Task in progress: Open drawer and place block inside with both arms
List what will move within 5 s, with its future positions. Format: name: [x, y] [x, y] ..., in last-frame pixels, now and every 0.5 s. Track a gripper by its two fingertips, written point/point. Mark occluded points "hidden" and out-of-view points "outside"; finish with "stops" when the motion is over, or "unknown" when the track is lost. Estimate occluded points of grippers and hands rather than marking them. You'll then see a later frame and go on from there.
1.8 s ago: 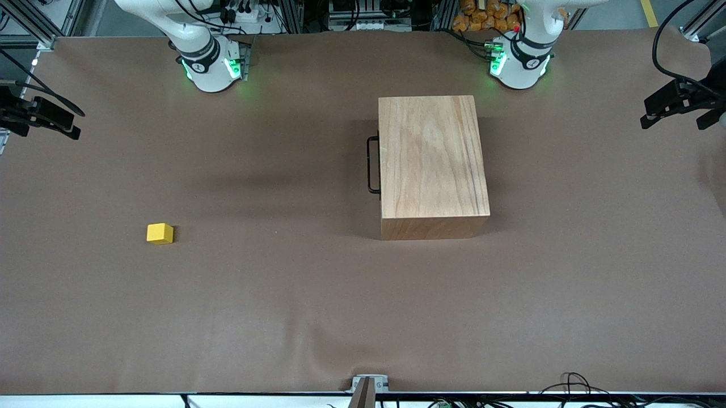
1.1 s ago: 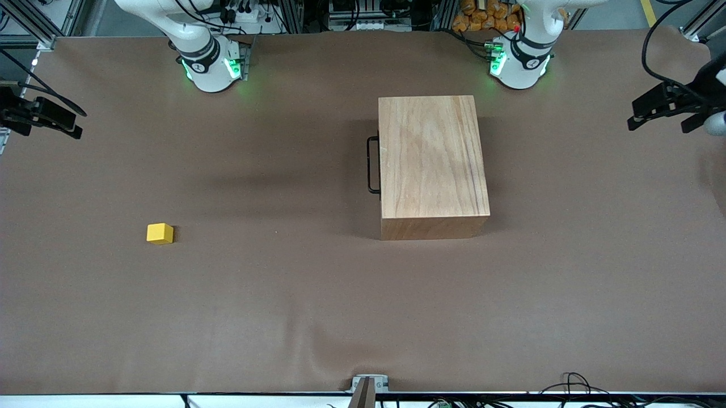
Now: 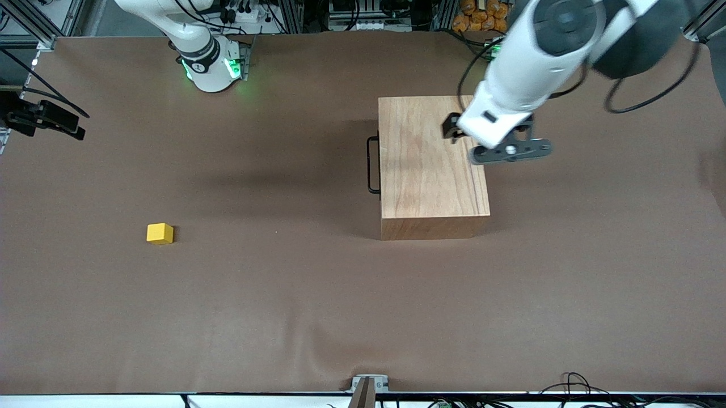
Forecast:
wooden drawer with black handle: [424, 167] [424, 167] [424, 167] [424, 167] [424, 167] [424, 167] [424, 167] [424, 167] [417, 167] [412, 167] [406, 167]
robot's left gripper: [456, 139]/[499, 134] [385, 141]/[423, 132] [342, 146]/[377, 137] [335, 158]/[368, 149] [335, 162]/[366, 154] [339, 166]/[370, 159] [342, 170]/[372, 164] [337, 173]/[367, 168] [329, 175]/[360, 171] [322, 175]/[353, 172] [317, 174]/[349, 172]
robot's right gripper: [36, 132]/[82, 135] [47, 149]/[92, 152] [60, 151]/[103, 154] [75, 145]/[115, 148] [80, 141]/[119, 144] [75, 160]/[113, 163] [73, 196]/[112, 192] [92, 238]/[128, 230] [113, 251]/[145, 246] [139, 240]/[167, 237] [154, 233]/[171, 232]

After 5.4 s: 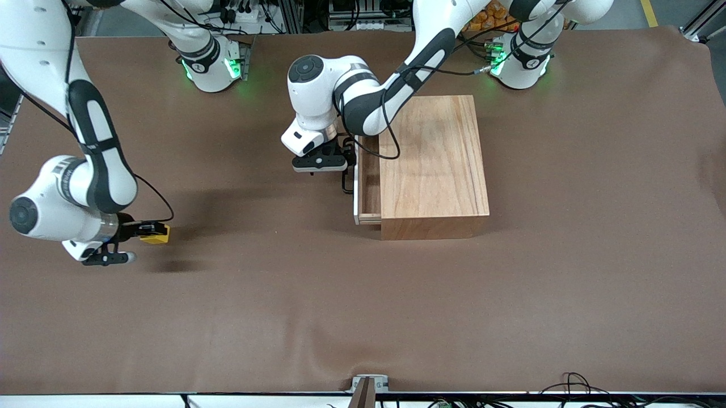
yellow block: [154, 232] [118, 216] [71, 187] [79, 174] [118, 172] [163, 174] [213, 172] [270, 169] [308, 169] [346, 169] [361, 175]
wooden drawer with black handle: [400, 167] [391, 167] [384, 167] [380, 167] stops
robot's left gripper: [312, 172]/[344, 171] [304, 164]/[335, 164] [296, 163]/[328, 165] [291, 162]/[323, 165] [281, 156]/[313, 159] [293, 154]/[329, 155] [343, 158]/[383, 158] [395, 163]/[438, 164] [455, 164]/[500, 165] [515, 152]/[562, 156] [596, 151]/[644, 155]
robot's right gripper: [148, 232]/[164, 231] [112, 216]/[129, 213] [57, 184]/[74, 178] [68, 173]/[86, 170] [113, 170]/[133, 173] [156, 171]/[176, 178] [201, 169]/[220, 179] [275, 159]/[291, 173] [327, 161]/[338, 178] [350, 161]/[354, 180] [361, 167]/[362, 186]

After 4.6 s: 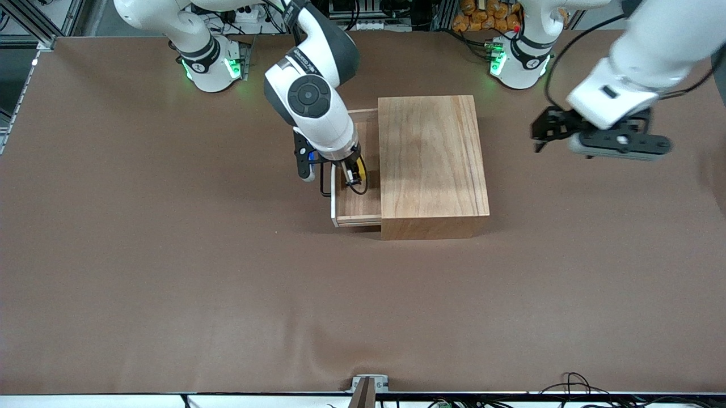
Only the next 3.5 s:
robot's left gripper: [542, 149]/[589, 154] [597, 148]/[646, 151] [607, 126]/[656, 126] [624, 138]/[672, 137] [622, 142]/[670, 141] [619, 141]/[667, 141] [624, 133]/[671, 133] [622, 134]/[670, 134]
robot's right gripper: [354, 160]/[358, 179] [363, 170]/[363, 189] [368, 165]/[367, 191] [348, 158]/[348, 192] [285, 147]/[302, 179] [206, 154]/[237, 177] [132, 143]/[169, 153] [74, 138]/[114, 139]

